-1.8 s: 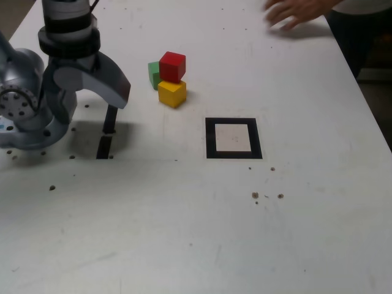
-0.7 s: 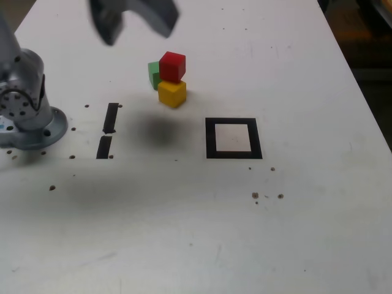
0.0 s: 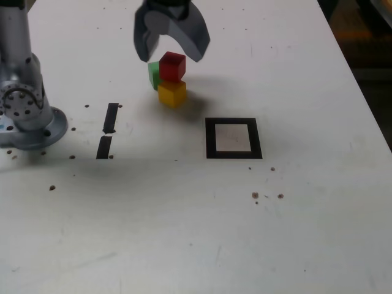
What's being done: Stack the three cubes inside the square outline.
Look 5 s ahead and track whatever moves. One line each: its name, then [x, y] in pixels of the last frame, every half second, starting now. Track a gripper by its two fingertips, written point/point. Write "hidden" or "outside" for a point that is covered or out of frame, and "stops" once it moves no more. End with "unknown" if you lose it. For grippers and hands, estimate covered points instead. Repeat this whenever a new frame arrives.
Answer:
red cube: [172, 67] [173, 67] [173, 62] [196, 52] [213, 67] [217, 104] [225, 118] [230, 124] [230, 127] [229, 130] [229, 130]
gripper: [199, 74]/[152, 55] [188, 77]/[163, 67] [172, 75]/[160, 70] [209, 47]/[199, 44] [219, 67]/[208, 64] [219, 112]/[207, 109] [227, 122]/[215, 120] [233, 134]/[219, 132] [254, 138]/[216, 130] [244, 100]/[188, 91] [191, 76]/[141, 64]

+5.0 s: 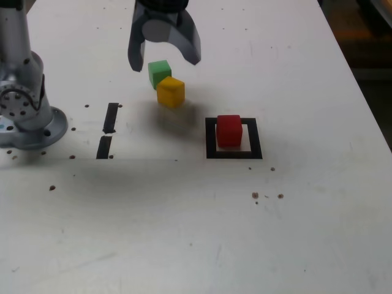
yellow cube: [171, 92] [171, 92] [171, 92] [172, 92] [174, 92] [174, 83] [186, 73] [219, 77] [222, 87] [225, 98] [228, 104]
gripper: [191, 76]/[141, 64] [191, 93]/[144, 73] [200, 97]/[154, 79] [200, 107]/[160, 89] [191, 104]/[166, 93] [167, 93]/[165, 92] [173, 68]/[171, 67] [208, 80]/[206, 80] [211, 89]/[208, 88] [215, 99]/[213, 99] [223, 114]/[220, 113]

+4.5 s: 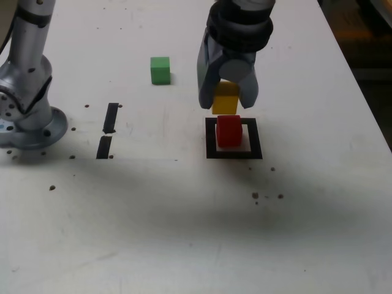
yellow cube: [225, 98] [228, 104] [230, 110] [232, 115] stops
green cube: [160, 70] [160, 70] [160, 70] [160, 70] [160, 70] [160, 70] [162, 68] [169, 54] [176, 40] [198, 45] [242, 78]
gripper: [215, 99]/[213, 99] [223, 114]/[220, 113] [247, 121]/[216, 117] [269, 122]/[216, 115] [232, 80]/[176, 71] [183, 42]/[134, 38] [179, 69]/[141, 65] [167, 79]/[156, 78] [166, 50]/[163, 50] [194, 55]/[191, 55] [232, 88]/[229, 87]

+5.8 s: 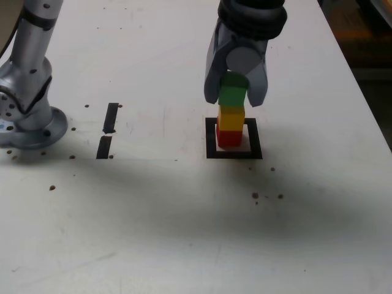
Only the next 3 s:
green cube: [233, 89] [233, 91] [230, 94] [231, 98] stops
gripper: [223, 96]/[220, 95] [229, 101]/[219, 98] [250, 110]/[214, 101] [268, 113]/[213, 99] [249, 57]/[186, 51] [193, 47]/[134, 52] [138, 107]/[83, 99]

